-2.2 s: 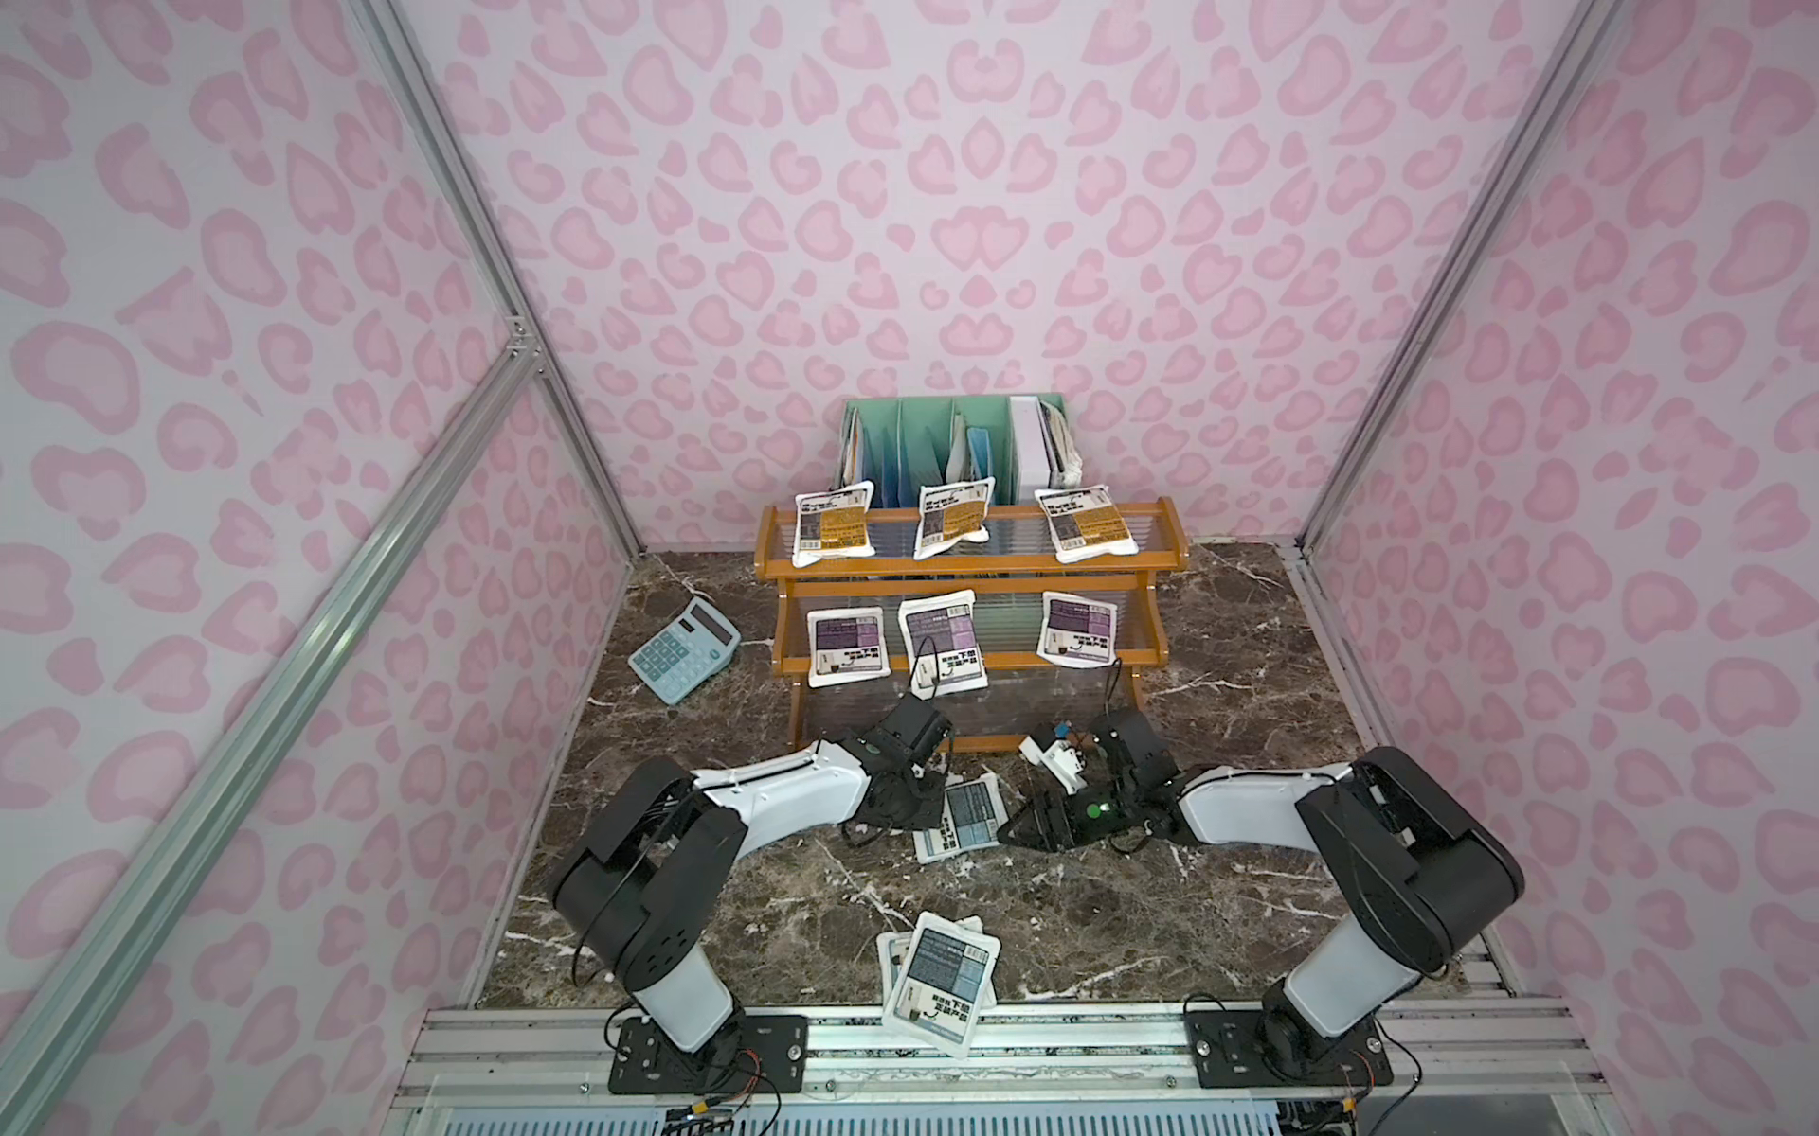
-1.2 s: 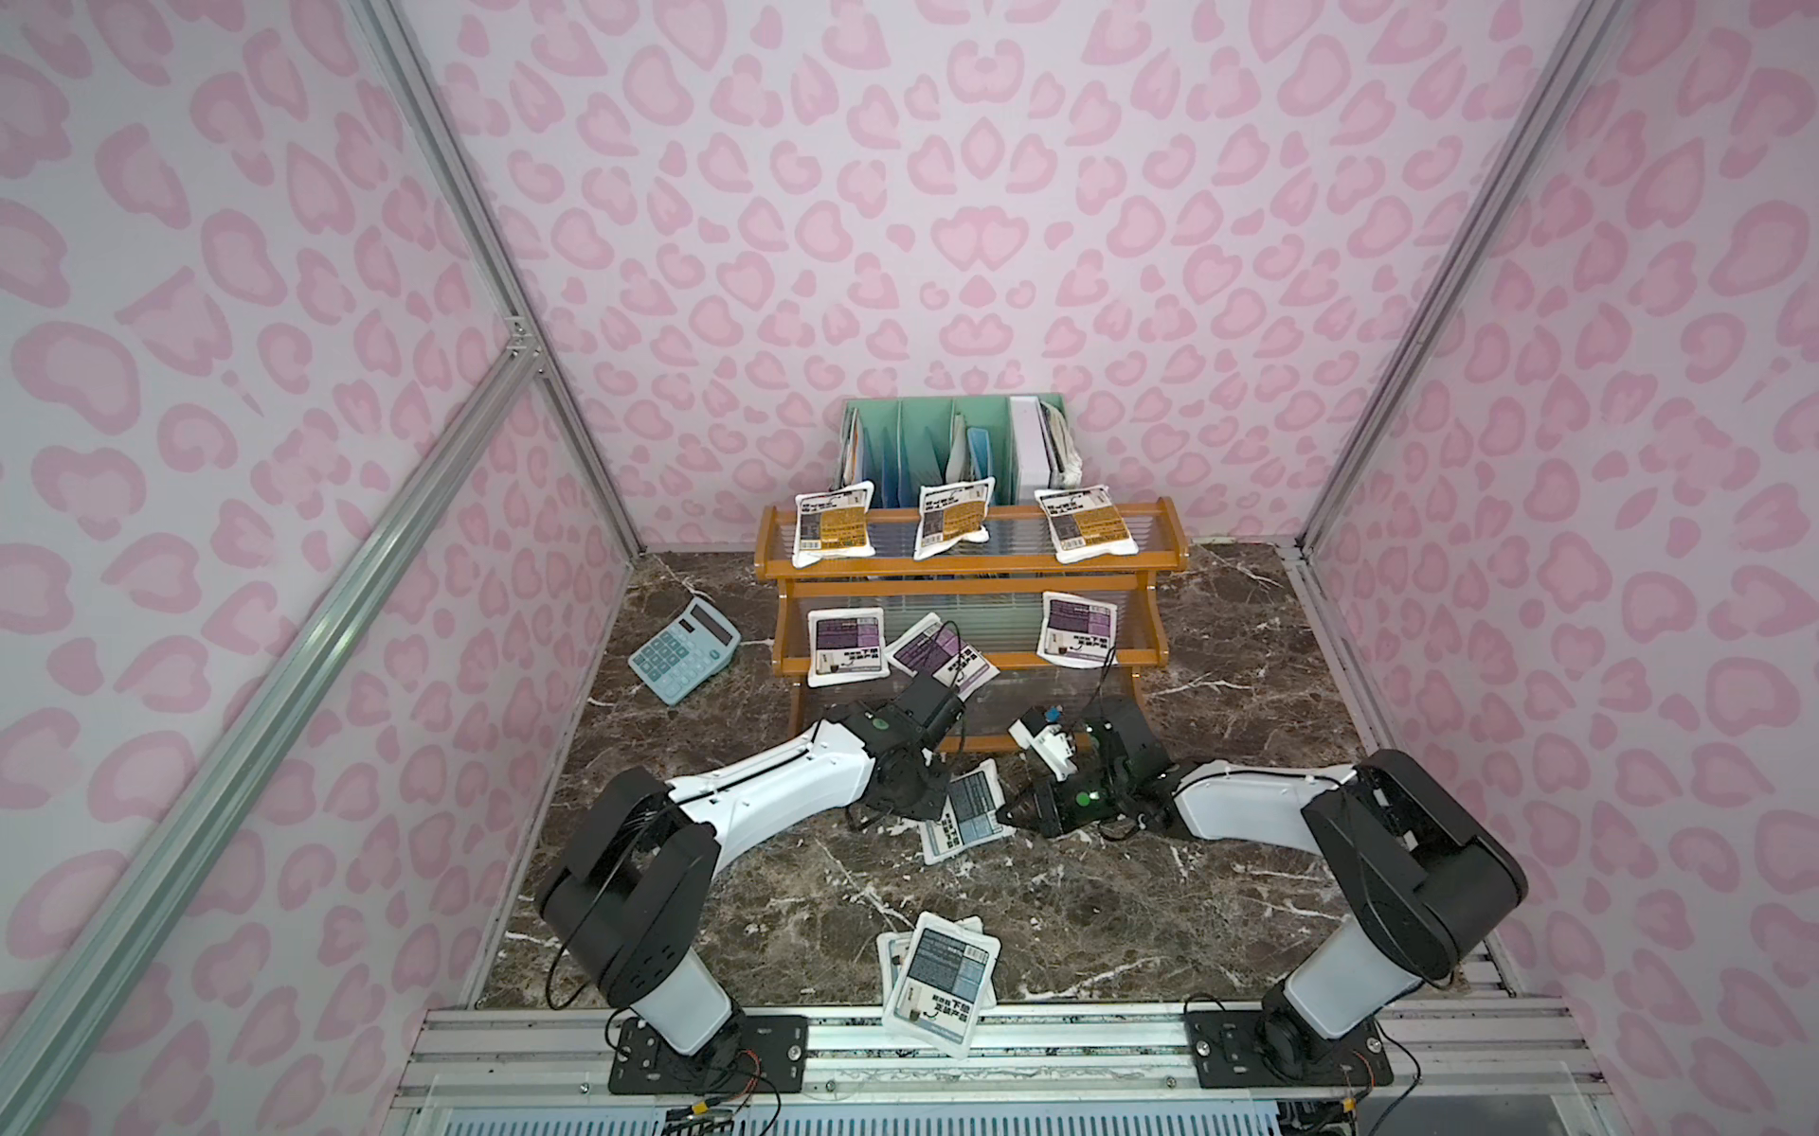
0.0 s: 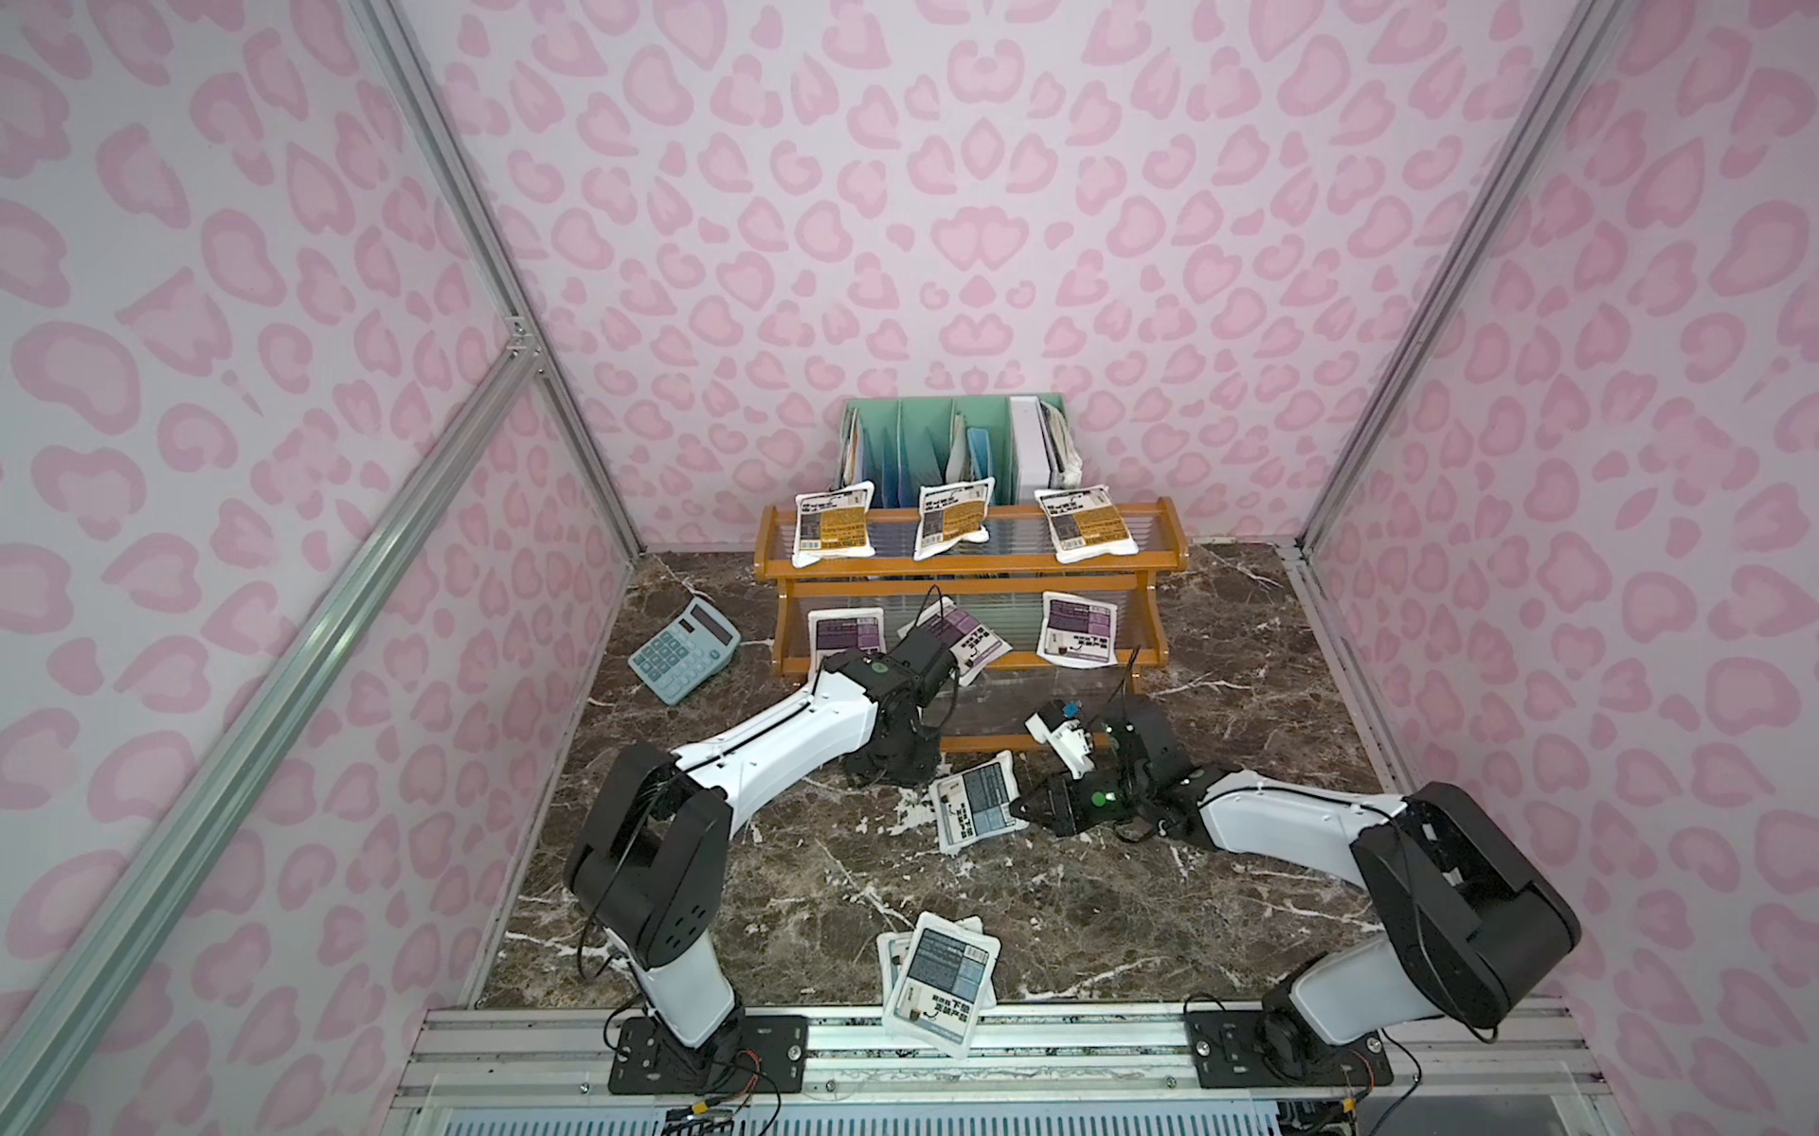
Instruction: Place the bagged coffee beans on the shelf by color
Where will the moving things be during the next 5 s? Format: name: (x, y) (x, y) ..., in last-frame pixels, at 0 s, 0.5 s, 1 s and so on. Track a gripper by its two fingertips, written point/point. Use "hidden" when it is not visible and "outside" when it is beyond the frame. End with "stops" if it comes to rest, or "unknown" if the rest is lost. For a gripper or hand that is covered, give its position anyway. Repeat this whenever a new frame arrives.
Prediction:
grey-label coffee bag: (978, 804) (983, 817) (977, 841) (957, 849) (906, 847) (876, 799) (892, 748) (900, 740) (903, 743) (924, 745) (982, 741)
robot's left gripper: (897, 777)/(913, 779) (892, 798)/(916, 803) (907, 808)/(948, 824) (933, 824)/(954, 834) (903, 829)/(903, 829) (851, 783)/(851, 783) (883, 739)/(883, 739) (886, 732)/(886, 732) (888, 739)/(888, 739) (900, 736)/(900, 736) (827, 750)/(843, 737)
robot's right gripper: (1011, 811)/(1011, 811) (1020, 827)/(1020, 827) (1016, 846)/(1016, 845) (998, 845)/(997, 844) (997, 815)/(1001, 803) (968, 804)/(977, 794) (939, 796)/(947, 784) (947, 792)/(956, 781) (945, 784)/(953, 773) (941, 773)/(942, 773) (992, 783)/(993, 782)

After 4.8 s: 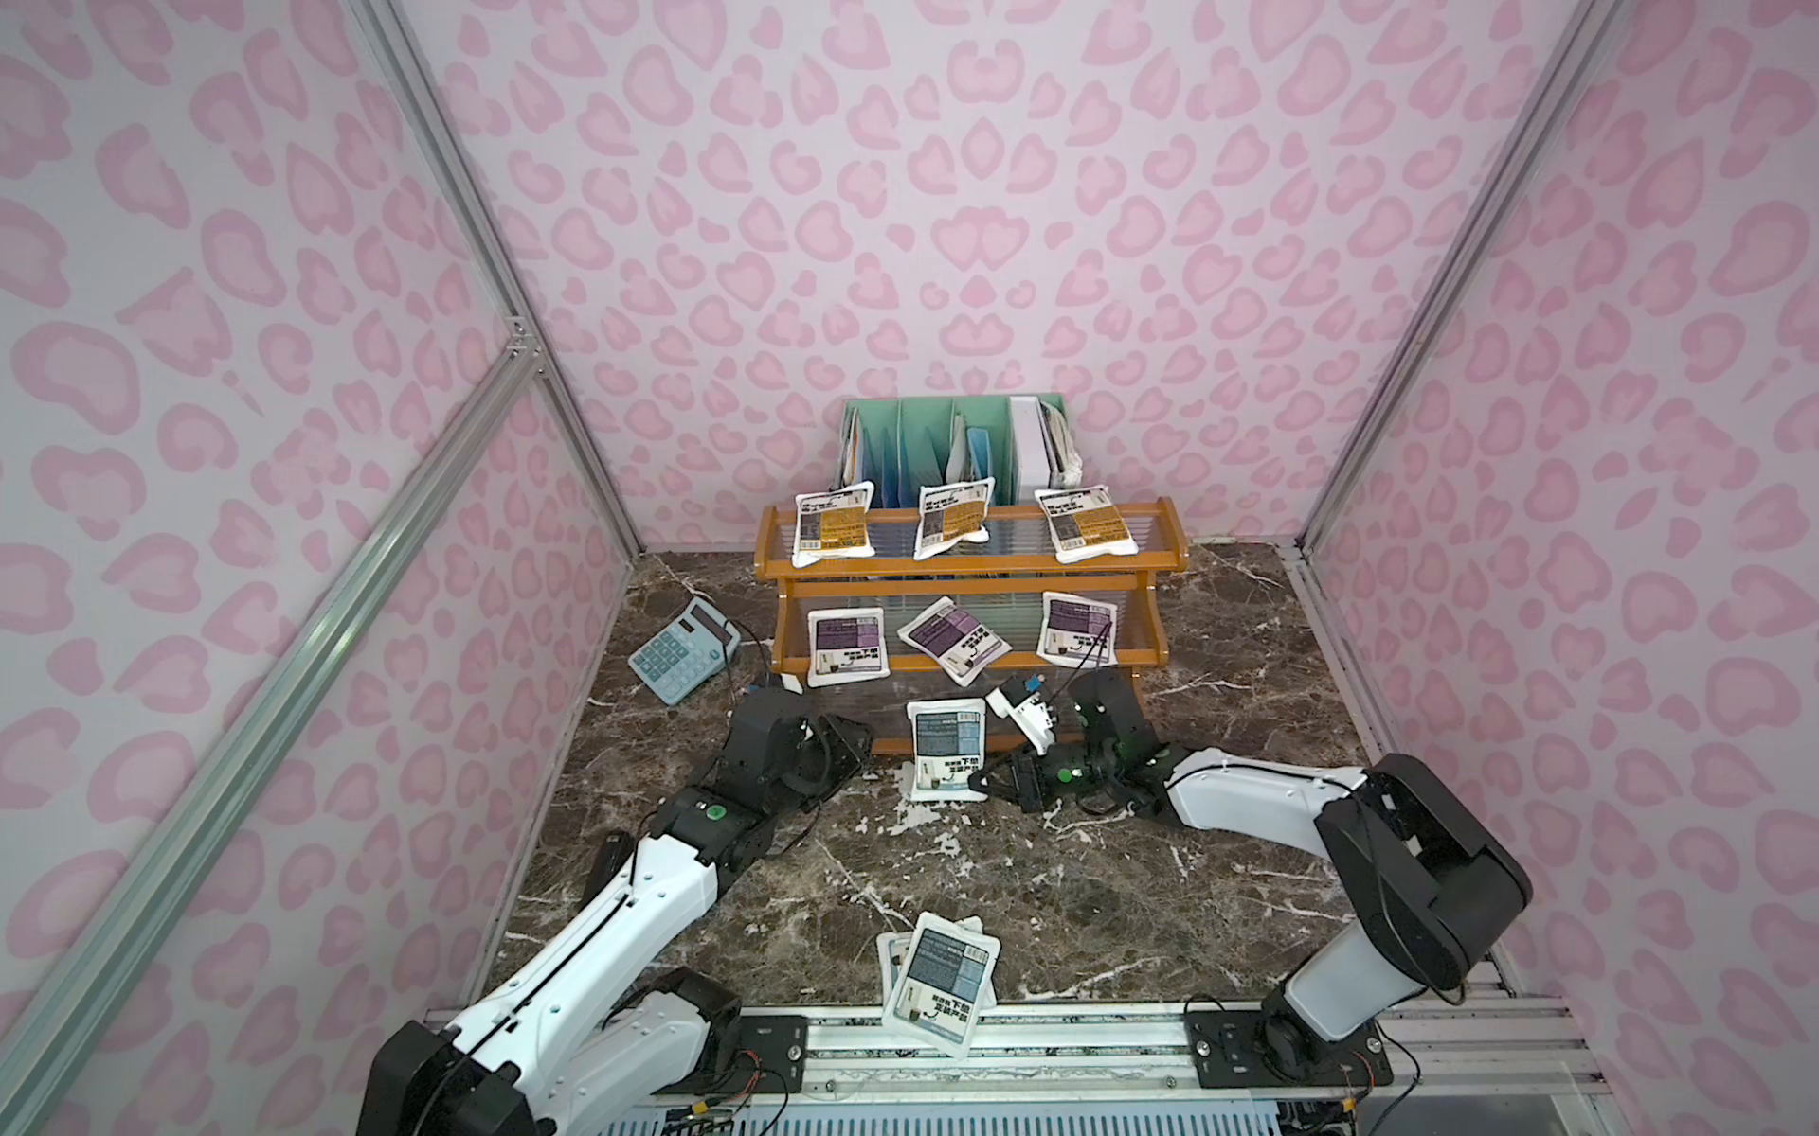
grey-label coffee bag: (946, 750) (1036, 728) (1091, 716) (1091, 701) (1085, 706) (1082, 712) stops
robot's left gripper: (862, 743)/(875, 731) (804, 764)/(820, 752) (796, 767)/(813, 756) (797, 763)/(814, 752) (805, 761)/(823, 751) (810, 757)/(827, 747) (803, 753)/(821, 744) (791, 757)/(810, 748) stops
robot's right gripper: (970, 783)/(971, 783) (1043, 762)/(1045, 761) (1108, 755)/(1110, 755) (1100, 733)/(1102, 733) (1094, 740)/(1117, 748) (1084, 764)/(1088, 765) (1070, 742)/(1072, 743) (1100, 735)/(1102, 736) (1048, 735)/(1049, 734) (974, 686)/(976, 686) (944, 676)/(945, 676)

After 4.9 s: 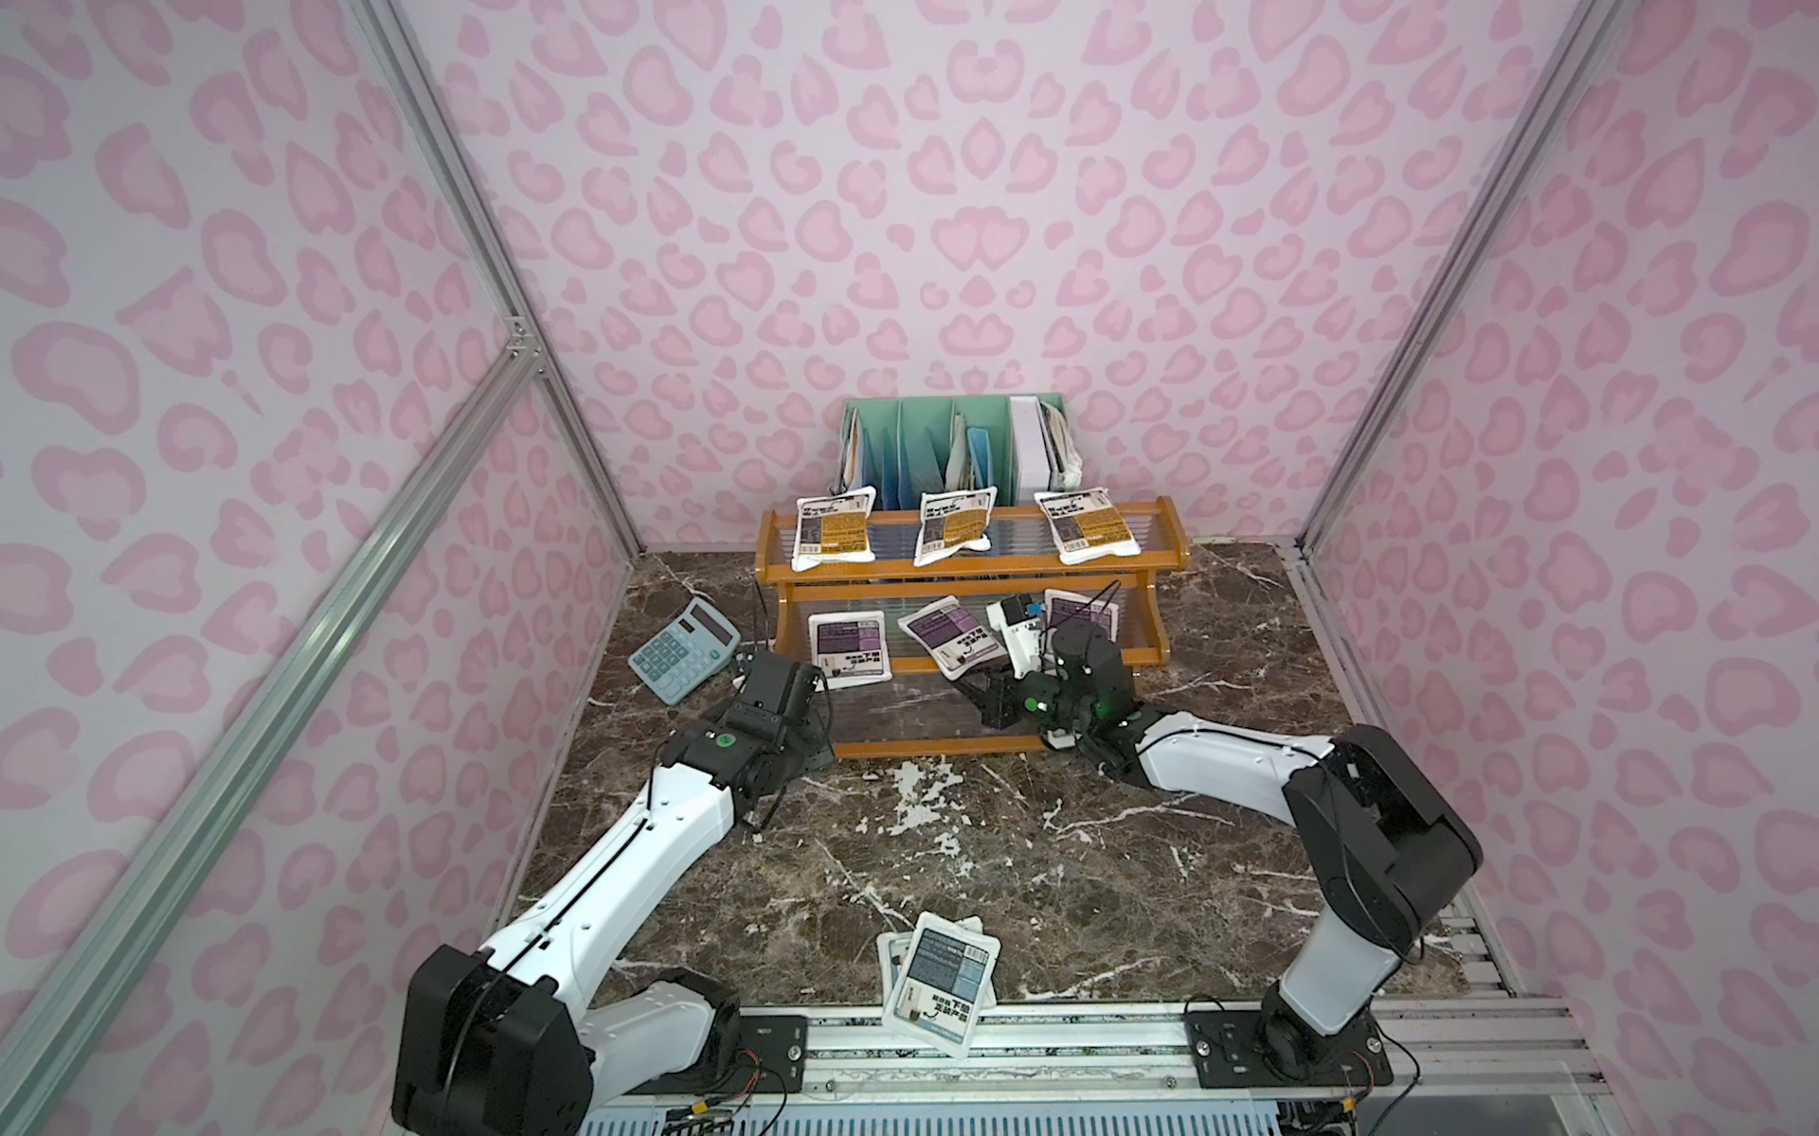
grey-label coffee bag: (941, 977) (941, 977) (941, 977) (935, 970) (924, 903) (917, 825) (918, 801) (927, 784) (925, 767) (933, 741) (935, 736)
robot's left gripper: (789, 747)/(809, 739) (792, 758)/(812, 751) (800, 776)/(819, 769) (803, 781)/(822, 774) (826, 781)/(846, 775) (867, 773)/(889, 768) (882, 780)/(902, 774) (904, 778)/(904, 778) (897, 768)/(897, 768) (908, 738)/(908, 738) (907, 736)/(907, 736)
robot's right gripper: (951, 677)/(952, 677) (953, 718)/(954, 717) (967, 939)/(989, 903) (976, 967)/(994, 936) (970, 887)/(971, 886) (966, 803)/(966, 802) (971, 787)/(972, 786) (969, 751)/(970, 750) (962, 780)/(976, 769) stops

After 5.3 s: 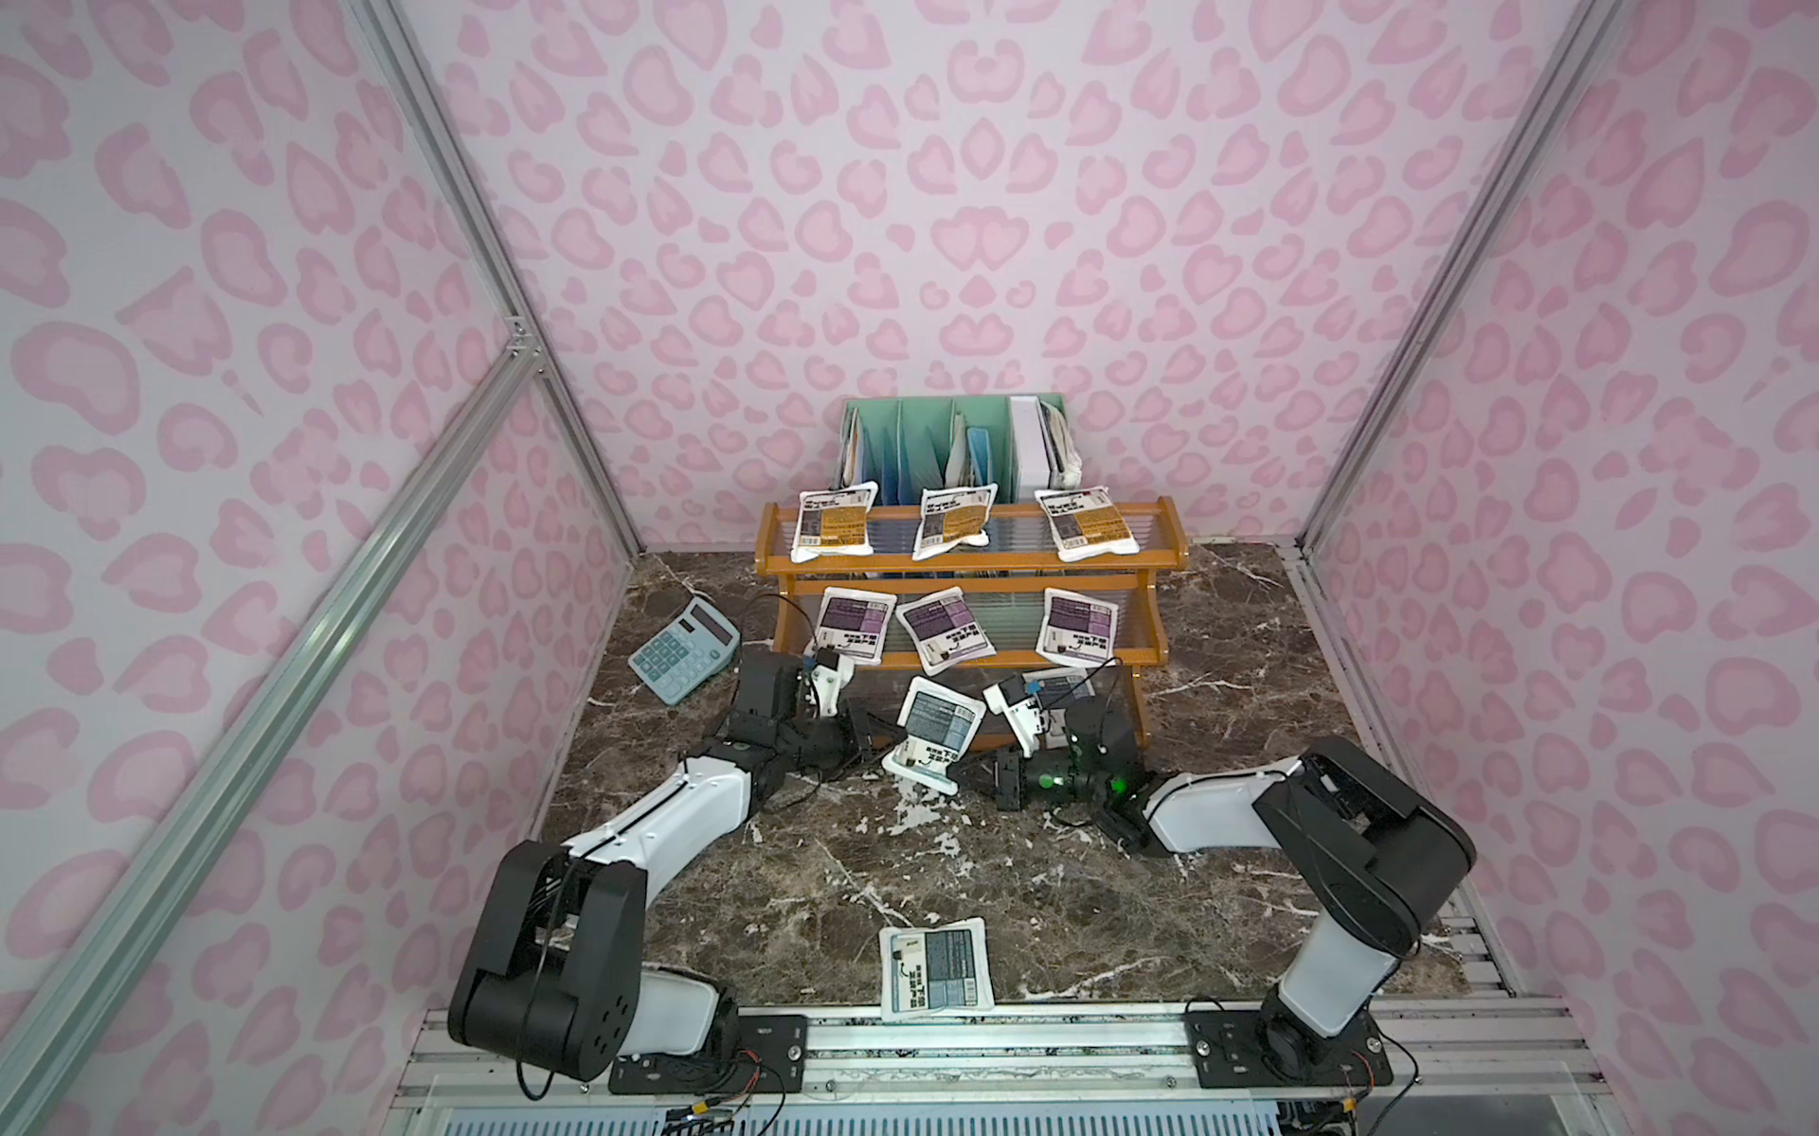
grey-label coffee bag: (935, 736) (944, 733) (946, 716) (955, 719) (966, 733) (966, 733) (966, 723) stops
grey-label coffee bag: (935, 968) (935, 968) (935, 968) (935, 968) (935, 968) (935, 968) (935, 968) (935, 968) (928, 973) (926, 929) (927, 891)
robot's left gripper: (907, 735)/(907, 735) (866, 743)/(881, 734) (812, 764)/(831, 755) (812, 768)/(832, 759) (817, 771)/(837, 761) (816, 772)/(836, 763) (812, 770)/(832, 760) (811, 783)/(833, 773) (822, 788)/(844, 780) (856, 795)/(878, 792) (861, 807)/(884, 805)
robot's right gripper: (947, 773)/(947, 773) (960, 768)/(961, 768) (962, 747)/(963, 747) (974, 752)/(974, 752) (983, 745)/(1014, 742) (971, 789)/(972, 788) (970, 754)/(971, 754) (943, 832)/(947, 829) (972, 971)/(972, 970) (963, 846)/(964, 845) (966, 894)/(967, 893)

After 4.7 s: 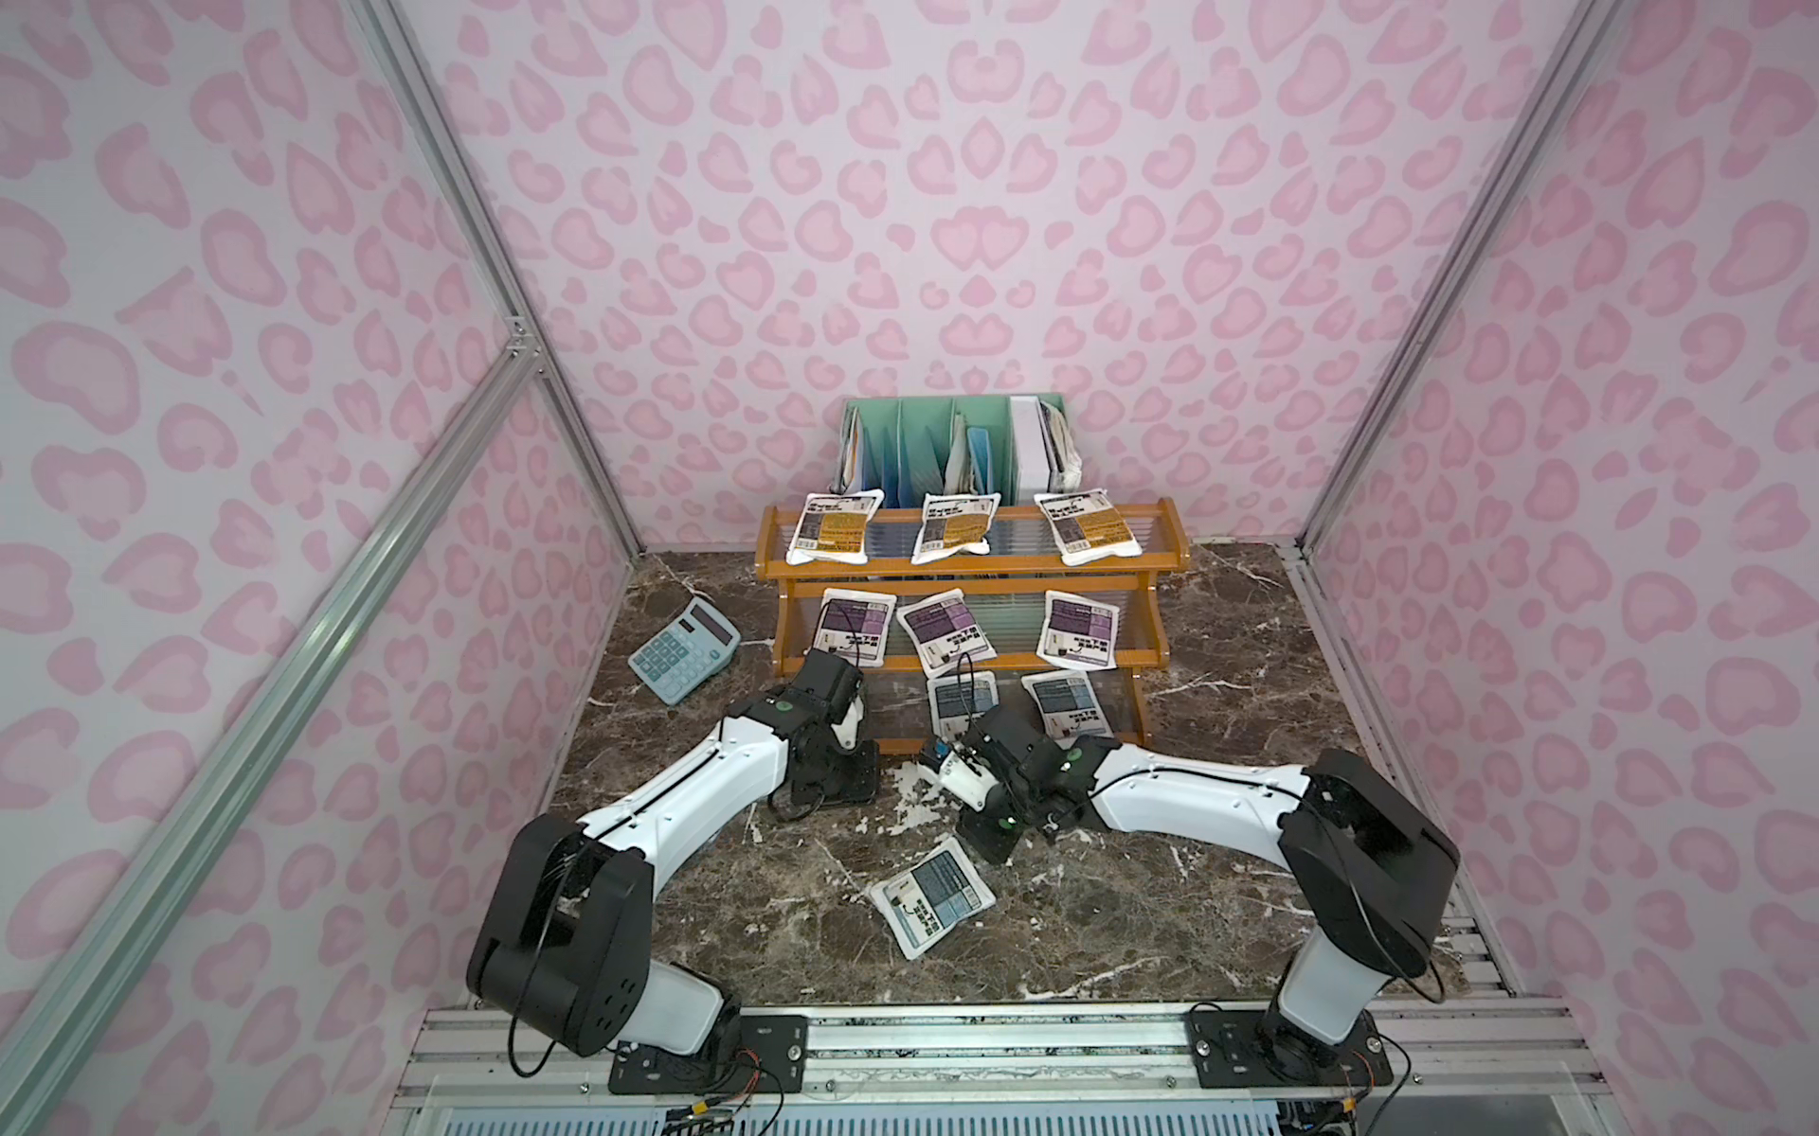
grey-label coffee bag: (929, 897) (926, 887) (921, 878) (904, 875) (900, 875) (902, 847) (892, 803) (880, 759) (872, 742) stops
robot's left gripper: (859, 797)/(881, 794) (867, 814)/(890, 813) (869, 844)/(898, 844) (865, 865)/(896, 864) (859, 894)/(888, 891) (885, 866)/(885, 866) (864, 802)/(865, 802) (866, 769)/(866, 769) stops
robot's right gripper: (960, 831)/(961, 830) (965, 928)/(966, 927) (962, 869)/(962, 868) (945, 872)/(946, 872) (932, 862)/(932, 861) (934, 856)/(934, 855) (948, 807)/(968, 789) (914, 776)/(933, 761) (906, 763)/(917, 754) (914, 759)/(932, 748) (900, 758)/(915, 748)

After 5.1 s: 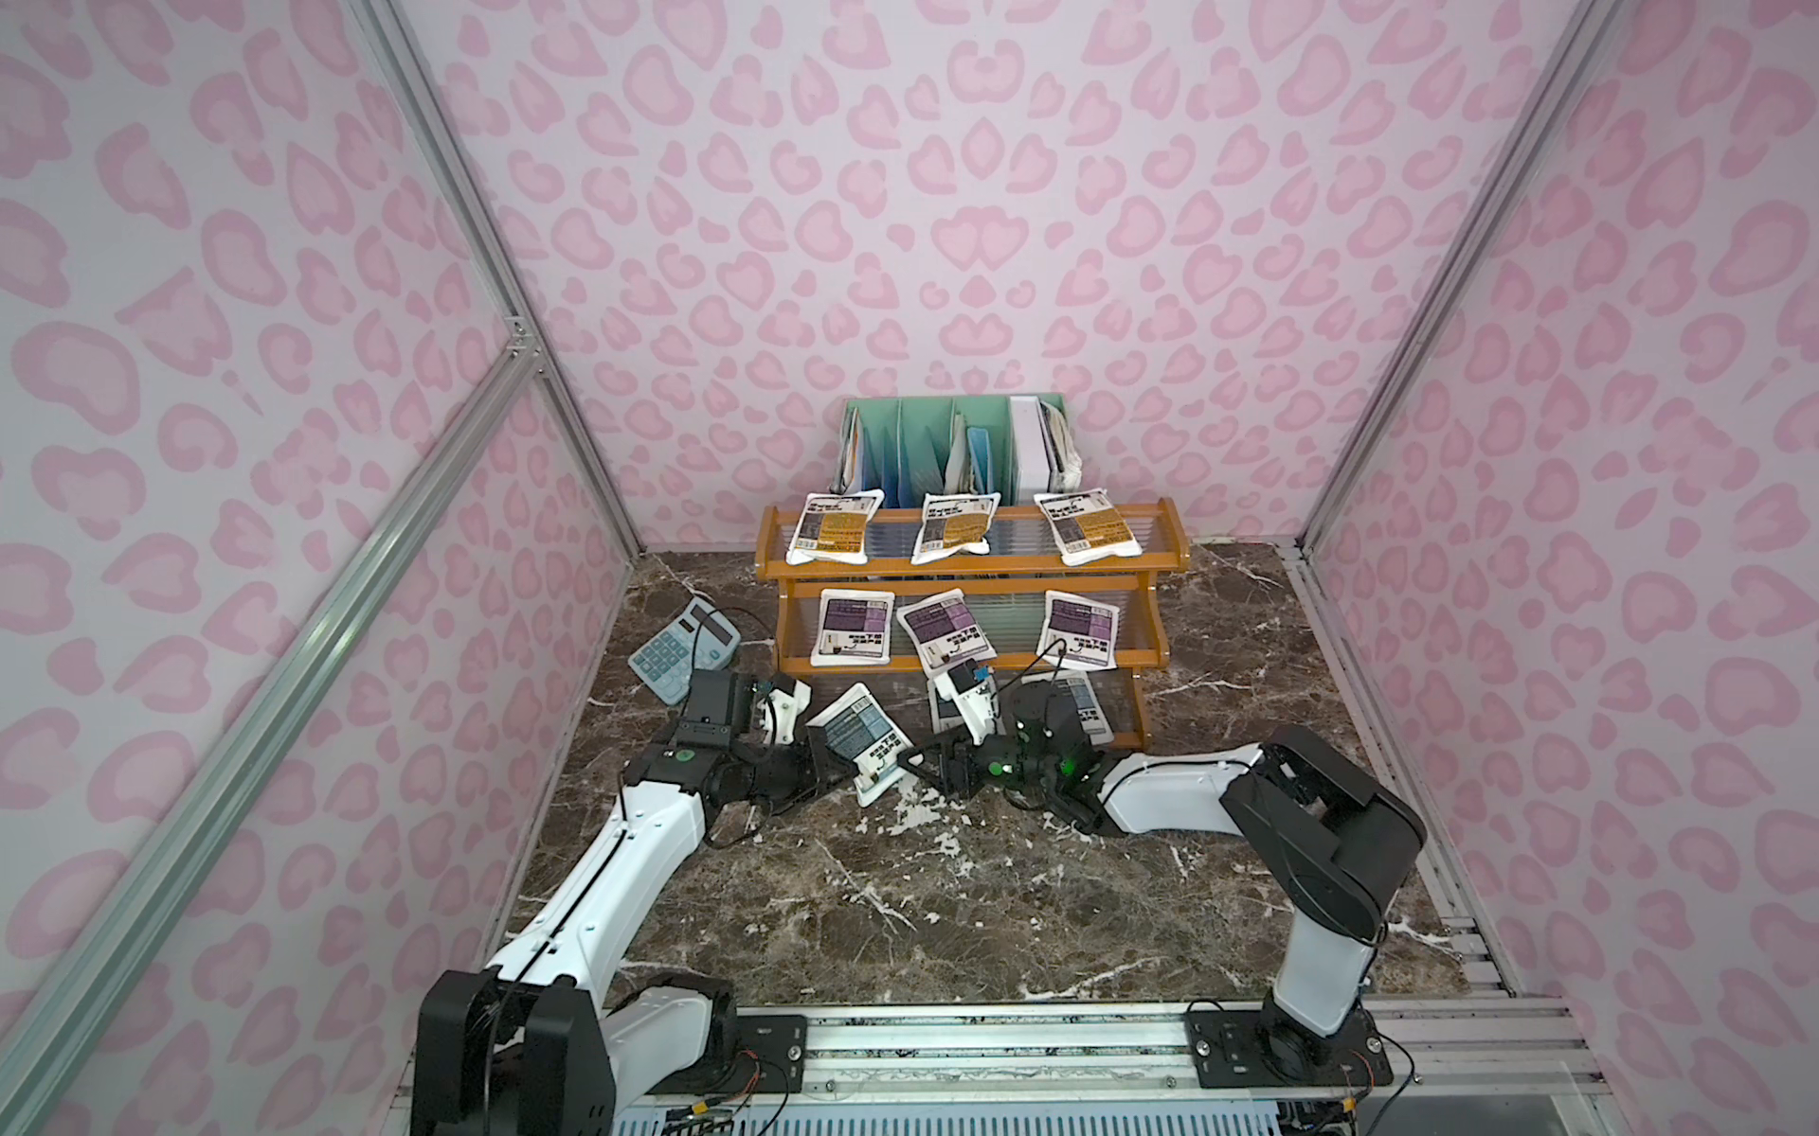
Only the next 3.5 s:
robot's left gripper: (857, 771)/(857, 771) (843, 778)/(855, 771) (782, 793)/(798, 783) (777, 797)/(794, 787) (777, 797)/(794, 787) (719, 795)/(743, 781) (629, 778)/(695, 747) (664, 718)/(726, 702)
robot's right gripper: (898, 759)/(913, 749) (906, 760)/(907, 759) (887, 734)/(888, 734) (889, 724)/(890, 724) (875, 736)/(905, 723) (993, 763)/(1029, 755) (1248, 733)/(1292, 759) (1246, 688)/(1299, 701)

